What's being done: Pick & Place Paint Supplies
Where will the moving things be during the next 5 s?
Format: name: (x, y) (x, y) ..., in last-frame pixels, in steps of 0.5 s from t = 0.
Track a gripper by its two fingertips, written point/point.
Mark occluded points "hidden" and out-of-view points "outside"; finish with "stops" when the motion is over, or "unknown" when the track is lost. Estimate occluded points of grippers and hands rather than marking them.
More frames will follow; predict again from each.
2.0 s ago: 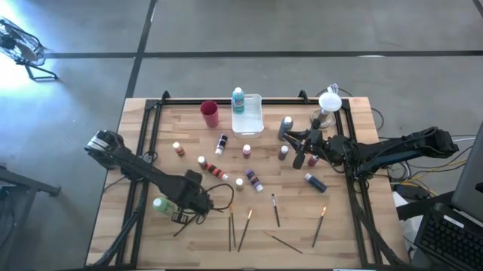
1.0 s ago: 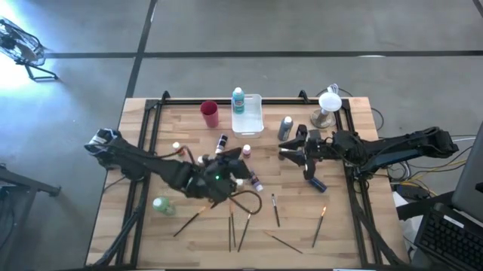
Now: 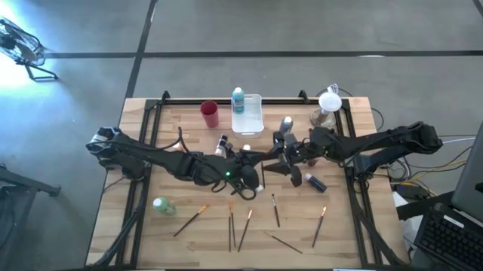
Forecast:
small paintbrush: (263, 170) (262, 166) (263, 165) (269, 163) (270, 162) (269, 162) (265, 161) (261, 159) stops
robot's left gripper: (265, 153)/(265, 153) (264, 153)/(264, 152) (264, 154)/(264, 154) (253, 141)/(253, 147) (258, 149)/(258, 161) (262, 149)/(262, 161) (263, 151)/(262, 163) (263, 152)/(262, 164) (263, 153)/(262, 163) (263, 156)/(262, 158) (262, 157)/(262, 157)
robot's right gripper: (262, 167)/(259, 160) (259, 165)/(258, 162) (259, 163)/(259, 163) (268, 159)/(268, 159) (267, 161)/(267, 160) (268, 162)/(268, 161) (268, 160)/(268, 160) (259, 158)/(259, 157) stops

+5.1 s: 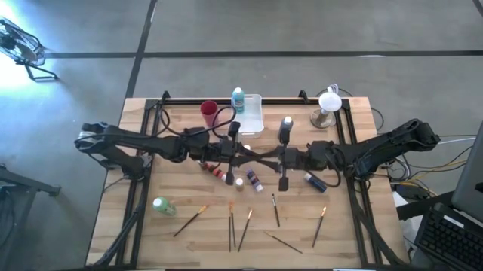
small paintbrush: (257, 158) (244, 134) (230, 113) (217, 101) (210, 97) (205, 97) (207, 100) (210, 104) (211, 108) (211, 110) (211, 112)
robot's left gripper: (262, 157)/(262, 157) (246, 132)/(246, 132) (231, 110)/(231, 110) (220, 97)/(220, 97) (210, 92)/(211, 92) (206, 91)/(206, 91) (208, 93)/(208, 93) (213, 97)/(213, 97) (213, 98)/(213, 98) (213, 102)/(213, 102) (212, 101)/(214, 102)
robot's right gripper: (256, 159)/(256, 156) (262, 160)/(264, 150) (265, 158)/(268, 148) (267, 157)/(270, 147) (276, 152)/(279, 142) (282, 150)/(284, 143) stops

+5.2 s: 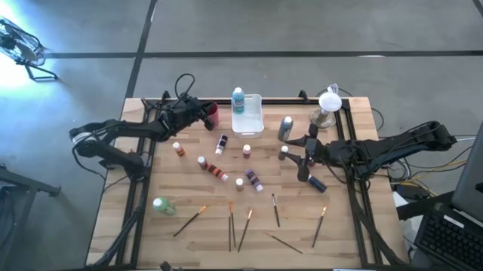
robot's left gripper: (213, 101)/(214, 103) (214, 103)/(215, 105) (204, 99)/(205, 101) (203, 98)/(204, 100) (202, 96)/(203, 98) (202, 96)/(204, 98) (202, 113)/(203, 116) (191, 130)/(192, 133) (193, 154)/(194, 156) (191, 164)/(191, 165) (179, 157)/(180, 158)
robot's right gripper: (282, 152)/(284, 143) (293, 146)/(293, 143) (316, 135)/(316, 135) (331, 128)/(331, 127) (330, 128)/(330, 128) (330, 128)/(330, 128) (330, 128)/(330, 128) (329, 129)/(329, 129) (327, 130)/(327, 130) (325, 132)/(325, 132) (321, 135)/(321, 135)

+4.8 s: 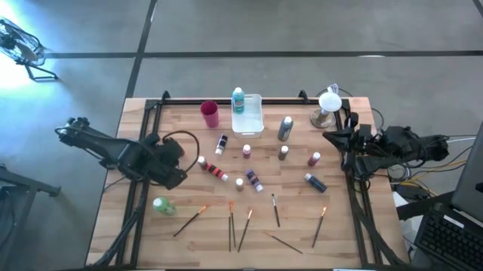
large gray paint bottle: (285, 129) (285, 129) (285, 129) (285, 129) (285, 129) (285, 129) (285, 127) (285, 119) (284, 112) (279, 105) (262, 99)
robot's right gripper: (322, 135)/(322, 135) (321, 135)/(321, 135) (308, 135)/(308, 134) (301, 132)/(306, 126) (291, 129)/(298, 122) (285, 126)/(292, 119) (283, 123)/(290, 116) (285, 121)/(288, 118) (284, 109)/(288, 105) (280, 98)/(283, 94) (260, 93)/(263, 89)

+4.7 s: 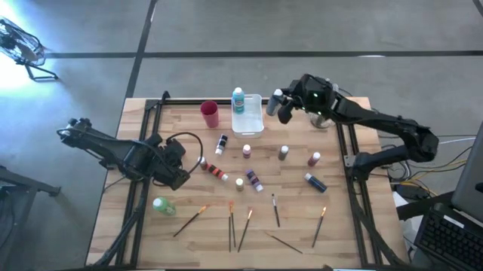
large gray paint bottle: (274, 102) (254, 96) (251, 97) stops
robot's left gripper: (180, 157)/(181, 158) (180, 157)/(181, 158) (180, 156)/(181, 157) (181, 157)/(182, 158) (182, 157)/(183, 158) (183, 158)/(184, 159) (183, 158)/(184, 159) (183, 157)/(184, 158) (185, 148)/(186, 150) stops
robot's right gripper: (274, 96)/(277, 92) (254, 90)/(256, 85) (250, 91)/(252, 87) (251, 92)/(254, 88) (251, 94)/(253, 91) (250, 95)/(254, 89) (251, 91)/(256, 83) (260, 95)/(264, 85) (281, 121)/(282, 112) (287, 162)/(285, 155) (280, 197)/(278, 191)

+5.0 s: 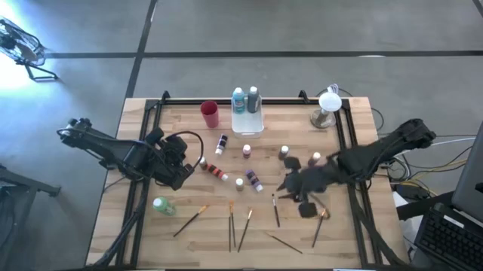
thin paintbrush: (284, 242) (284, 242) (284, 242) (284, 242) (284, 242) (284, 242) (284, 242) (283, 241) (281, 233) (275, 217) (269, 200)
robot's left gripper: (186, 146)/(187, 147) (186, 146)/(187, 147) (186, 146)/(187, 147) (186, 146)/(187, 147) (186, 146)/(187, 147) (186, 146)/(187, 147) (186, 146)/(187, 147) (186, 146)/(187, 147) (187, 146)/(188, 147) (194, 146)/(195, 148) (216, 146)/(221, 153)
robot's right gripper: (280, 197)/(278, 191) (274, 217)/(273, 211) (268, 232)/(267, 224) (264, 234)/(264, 228) (263, 235)/(263, 230) (265, 236)/(265, 233) (266, 236)/(266, 234) (265, 233)/(265, 233) (265, 229)/(265, 229) (270, 211)/(270, 211) (269, 200)/(269, 200)

